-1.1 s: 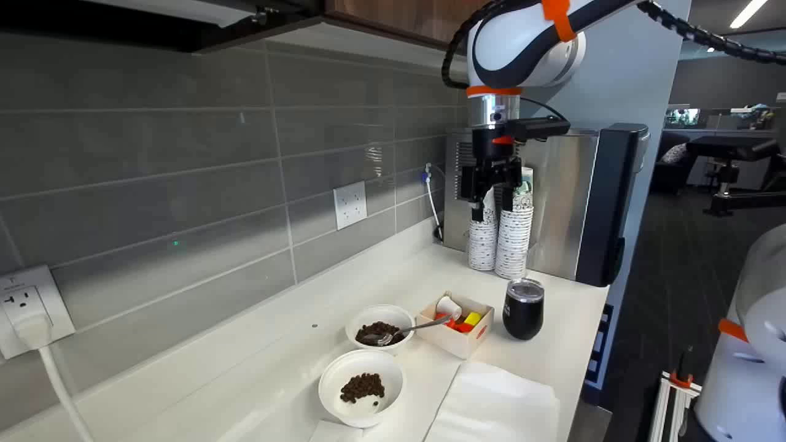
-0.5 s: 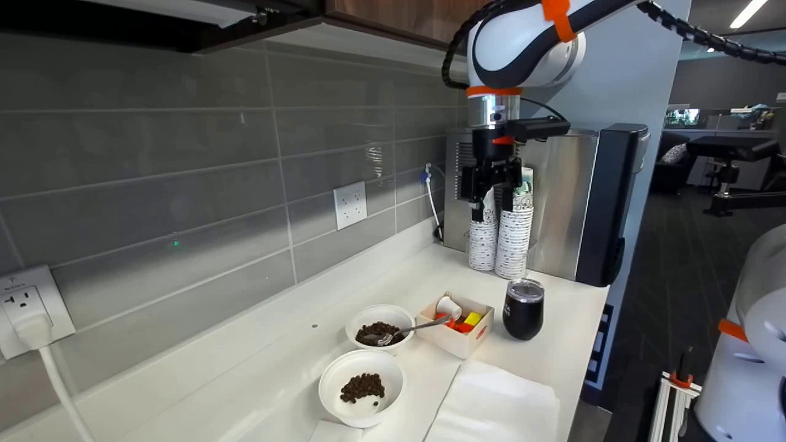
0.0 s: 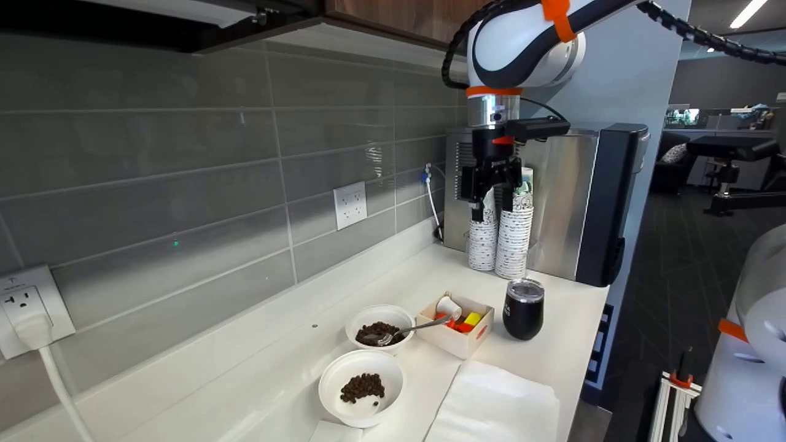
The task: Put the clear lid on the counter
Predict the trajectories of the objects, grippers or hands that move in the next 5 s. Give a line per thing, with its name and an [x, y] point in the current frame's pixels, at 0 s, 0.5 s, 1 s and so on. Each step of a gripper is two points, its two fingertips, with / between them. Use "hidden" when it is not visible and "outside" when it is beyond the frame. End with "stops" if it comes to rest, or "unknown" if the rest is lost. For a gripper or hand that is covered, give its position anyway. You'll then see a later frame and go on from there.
gripper: [507, 211]/[480, 221] [507, 212]/[480, 222] [524, 222]/[497, 230] [529, 235]/[501, 241] [530, 255]/[503, 262] [536, 268]/[508, 276] [539, 284]/[511, 293] stops

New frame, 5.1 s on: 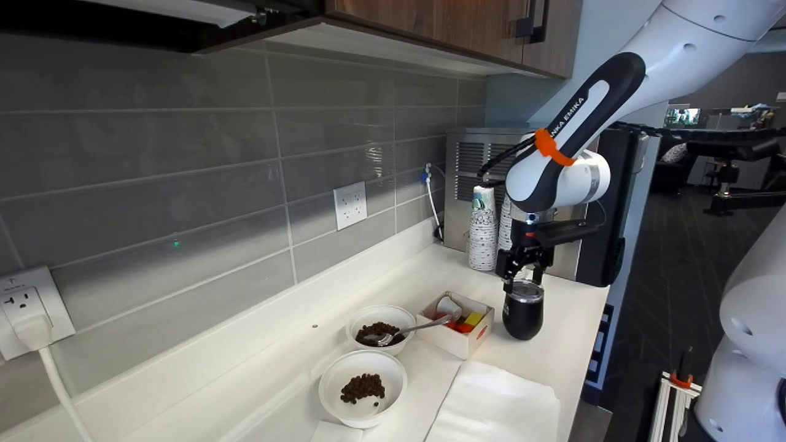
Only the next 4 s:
clear plastic lid: [526, 290] [524, 284] [519, 267] [510, 252] [499, 266] [489, 280] [490, 295] [489, 302] [489, 302]
gripper: [534, 285]/[509, 293] [533, 281]/[507, 288] [528, 262]/[502, 269] [519, 246]/[493, 251] [506, 258]/[479, 261] [498, 276]/[472, 280] [502, 292]/[476, 297] [499, 286]/[471, 291] [495, 265]/[467, 269]

